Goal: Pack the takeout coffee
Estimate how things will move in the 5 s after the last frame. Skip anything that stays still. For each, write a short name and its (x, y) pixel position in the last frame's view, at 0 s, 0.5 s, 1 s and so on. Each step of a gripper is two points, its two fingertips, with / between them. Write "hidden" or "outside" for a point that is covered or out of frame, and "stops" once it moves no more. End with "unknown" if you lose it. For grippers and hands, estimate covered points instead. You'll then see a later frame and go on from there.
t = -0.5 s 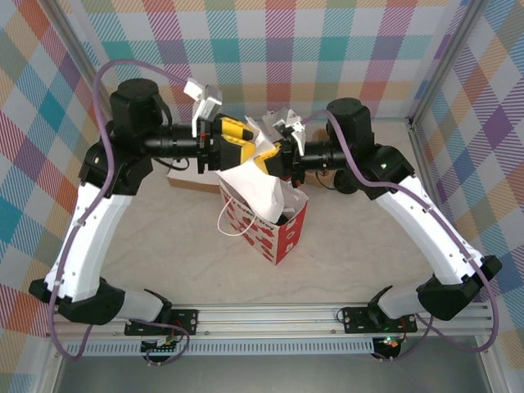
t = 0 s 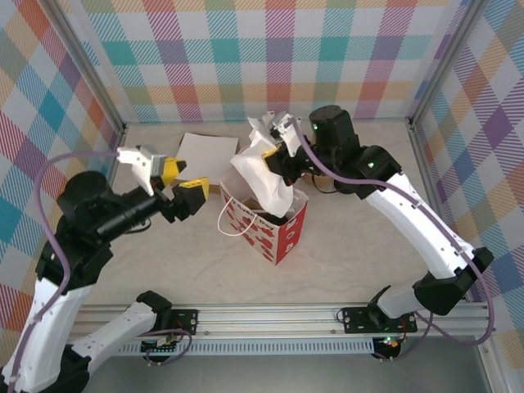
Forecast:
white paper napkin: (264, 170) (262, 180) (260, 190) (262, 201) stops
robot's left gripper: (188, 163)/(209, 179) (172, 185)/(197, 191) (171, 185)/(196, 189) (171, 186)/(197, 189) (173, 185)/(199, 189) (171, 182)/(201, 180) (141, 186)/(171, 171) (135, 215)/(159, 195) (134, 209)/(162, 195) (139, 206)/(167, 195) (152, 202)/(179, 195)
robot's right gripper: (263, 159)/(264, 158) (254, 181)/(254, 180) (256, 199)/(257, 199) (256, 212)/(256, 212) (254, 216)/(261, 207) (259, 195)/(277, 176) (319, 171)/(352, 159) (351, 197)/(383, 197) (352, 201)/(381, 203) (343, 195)/(370, 194) (343, 191)/(370, 189)

